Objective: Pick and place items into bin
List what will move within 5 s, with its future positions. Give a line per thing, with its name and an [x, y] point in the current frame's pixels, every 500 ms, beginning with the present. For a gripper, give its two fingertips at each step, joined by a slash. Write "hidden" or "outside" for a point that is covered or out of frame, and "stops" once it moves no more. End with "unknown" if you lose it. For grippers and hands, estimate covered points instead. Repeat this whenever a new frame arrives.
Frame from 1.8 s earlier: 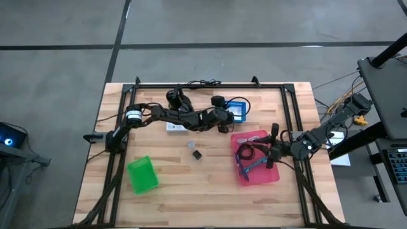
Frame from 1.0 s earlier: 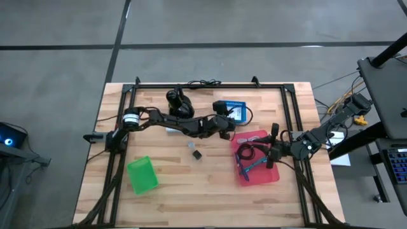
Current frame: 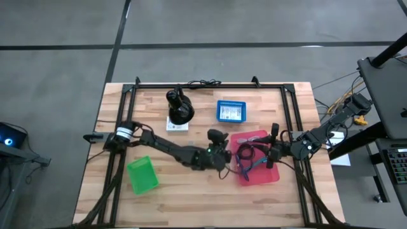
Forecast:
robot's left gripper: [227, 133]/[228, 139] [224, 142]/[225, 148] [205, 146]/[207, 153] [194, 142]/[195, 148] [190, 139]/[191, 146] [189, 138]/[191, 144] [190, 138]/[191, 144] [189, 138]/[192, 147] stops

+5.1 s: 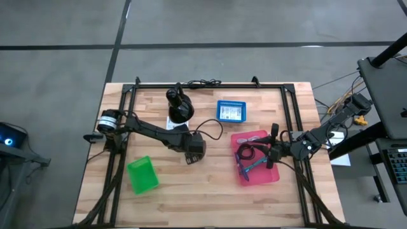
robot's left gripper: [190, 138]/[193, 148] [189, 138]/[192, 148] [190, 139]/[193, 147] [191, 143]/[193, 148] [185, 151]/[186, 156] [171, 162]/[174, 166] [155, 170]/[159, 174] [145, 172]/[150, 175] [142, 168]/[147, 171] stops

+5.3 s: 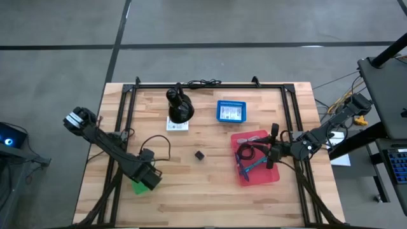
robot's left gripper: [141, 167]/[148, 171] [144, 161]/[152, 165] [169, 150]/[175, 157] [204, 149]/[206, 158] [210, 147]/[209, 157] [209, 149]/[208, 158] [208, 153]/[205, 161] [205, 153]/[202, 161] [203, 154]/[200, 161] [200, 152]/[197, 160] [199, 152]/[195, 159]

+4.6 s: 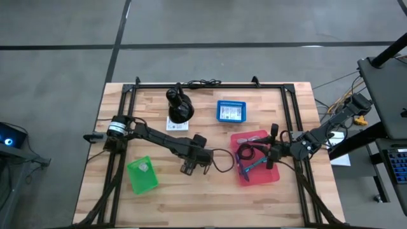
small black cube: hidden hidden hidden [172, 165] [158, 173] [145, 180] stops
robot's left gripper: [199, 152]/[196, 160] [199, 152]/[196, 159] [194, 153]/[193, 158] [178, 159]/[180, 164] [154, 172]/[158, 177] [142, 177]/[146, 181] [142, 180]/[146, 184] [141, 178]/[147, 184] [145, 170]/[151, 176] [178, 144]/[181, 152] [183, 133]/[184, 140]

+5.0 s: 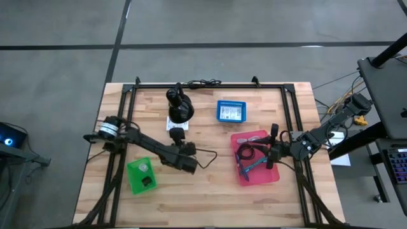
white labeled box: [177, 124] [177, 124] [177, 124] [177, 124] [177, 124] [177, 124] [177, 124] [178, 124] [178, 123] [179, 125] [184, 140]
robot's left gripper: [183, 133]/[184, 140] [181, 127]/[182, 134] [181, 127]/[181, 135] [181, 130]/[181, 137] [172, 131]/[172, 138] [170, 131]/[171, 138] [169, 125]/[171, 133] [170, 124]/[172, 131] [172, 127]/[172, 128] [172, 131]/[172, 132] [179, 145]/[179, 146]

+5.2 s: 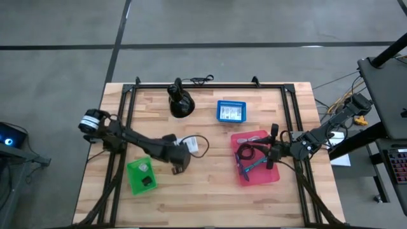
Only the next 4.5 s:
white labeled box: [186, 146] [186, 161] stops
robot's left gripper: [181, 155]/[181, 155] [183, 173]/[183, 174] [183, 172]/[183, 172] [174, 163]/[175, 164] [170, 167]/[170, 167] [165, 155]/[165, 156] [169, 156]/[169, 156] [174, 157]/[174, 157] [176, 154]/[176, 154] [177, 157]/[177, 158]
robot's right gripper: [251, 145]/[252, 142] [251, 145]/[252, 142] [250, 161]/[250, 158] [230, 159]/[229, 154] [211, 170]/[208, 164] [200, 165]/[196, 160] [200, 160]/[196, 155] [198, 163]/[194, 158] stops

